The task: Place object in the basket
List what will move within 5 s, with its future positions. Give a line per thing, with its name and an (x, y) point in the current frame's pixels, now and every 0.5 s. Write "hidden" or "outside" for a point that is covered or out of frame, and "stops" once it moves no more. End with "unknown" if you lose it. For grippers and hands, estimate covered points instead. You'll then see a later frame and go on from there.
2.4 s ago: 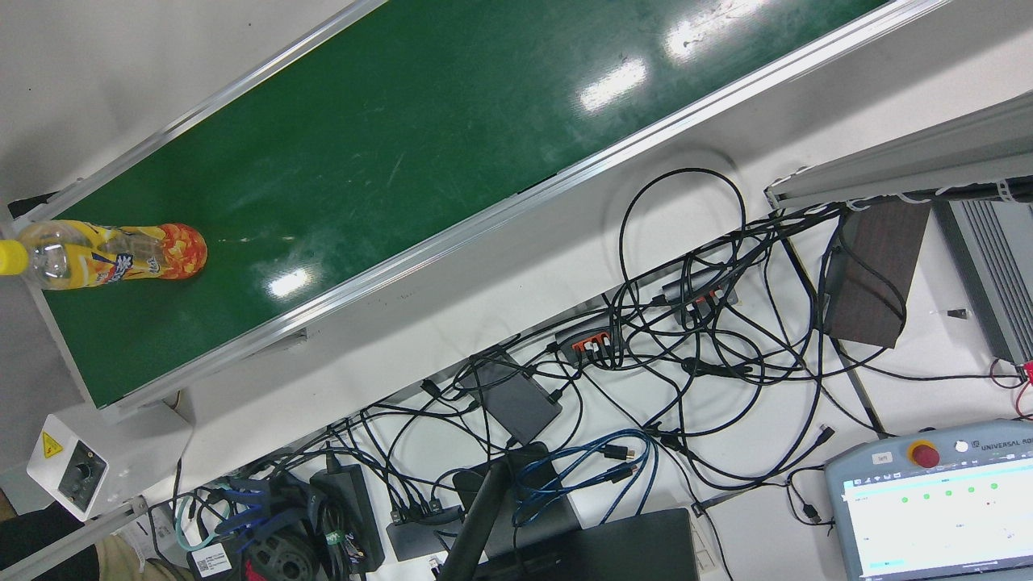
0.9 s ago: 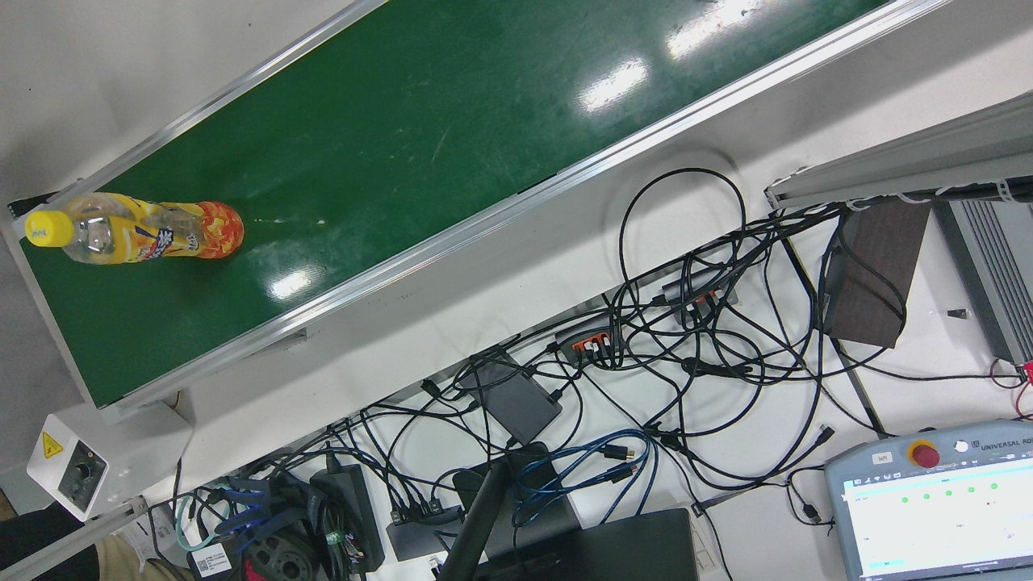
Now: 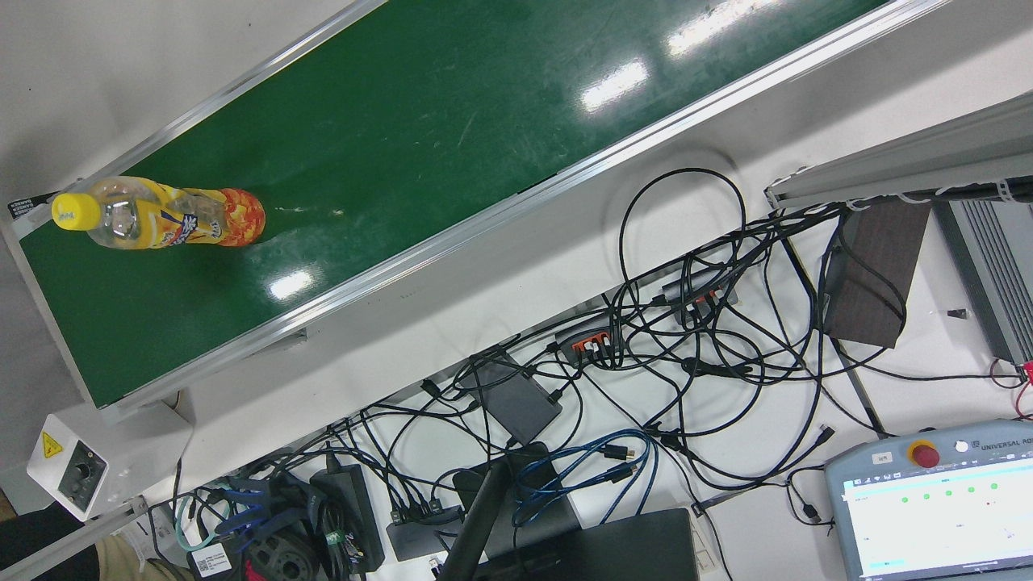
plastic bottle with yellow cap and label: (158, 215) (173, 205) (188, 195) (203, 186) (217, 178) (233, 169) (248, 160) (264, 150) (281, 139) (297, 130) (313, 120)

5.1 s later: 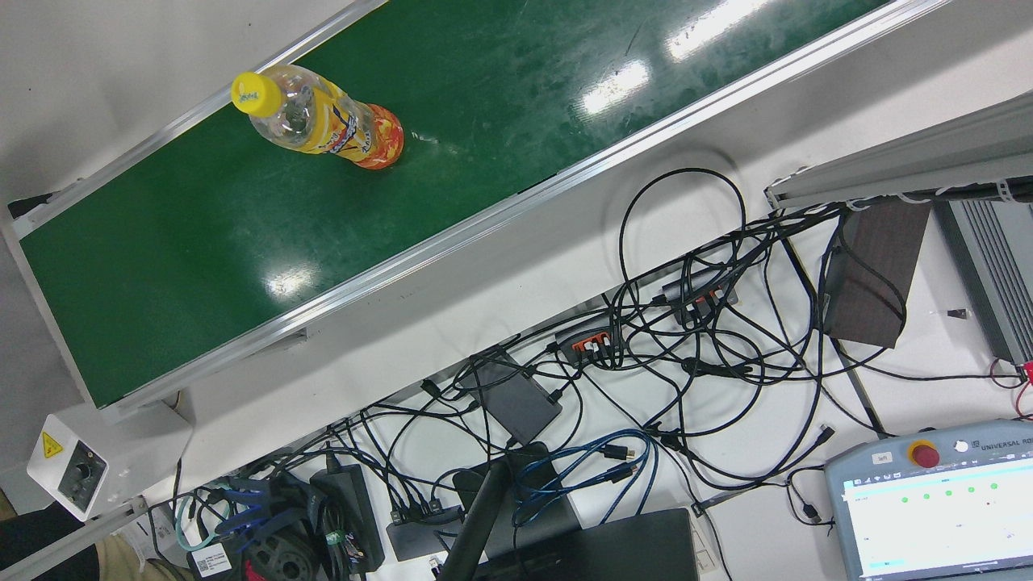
plastic bottle with yellow cap and label: (316, 118) (334, 106) (353, 95) (372, 85) (391, 74) (410, 64) (430, 53) (451, 46) (471, 39) (494, 34) (518, 31)

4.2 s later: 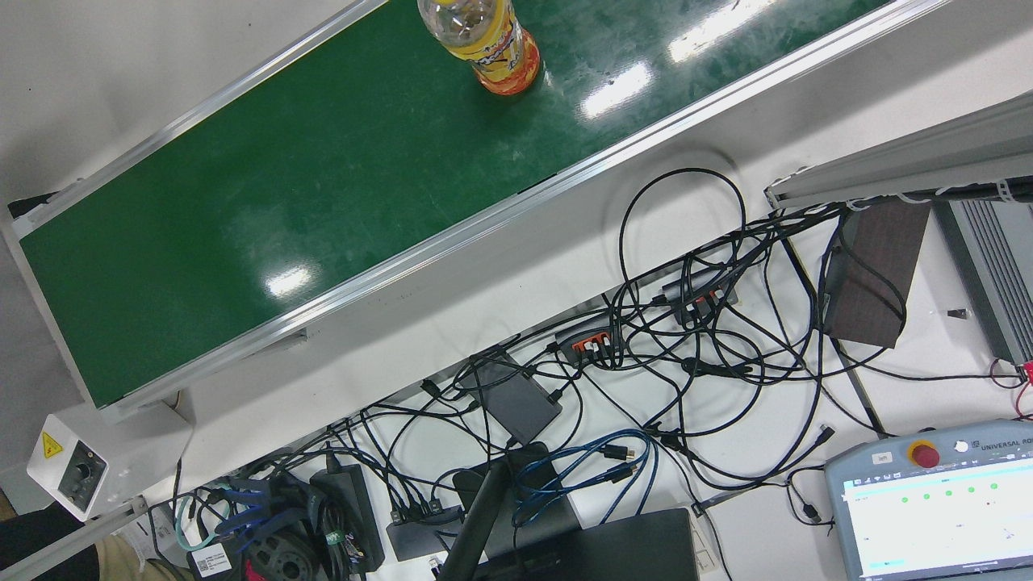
plastic bottle with yellow cap and label: (481, 35) (505, 33) (529, 30) (550, 27) (570, 23) (591, 20) (610, 16) (628, 12) (647, 7) (664, 3) hidden

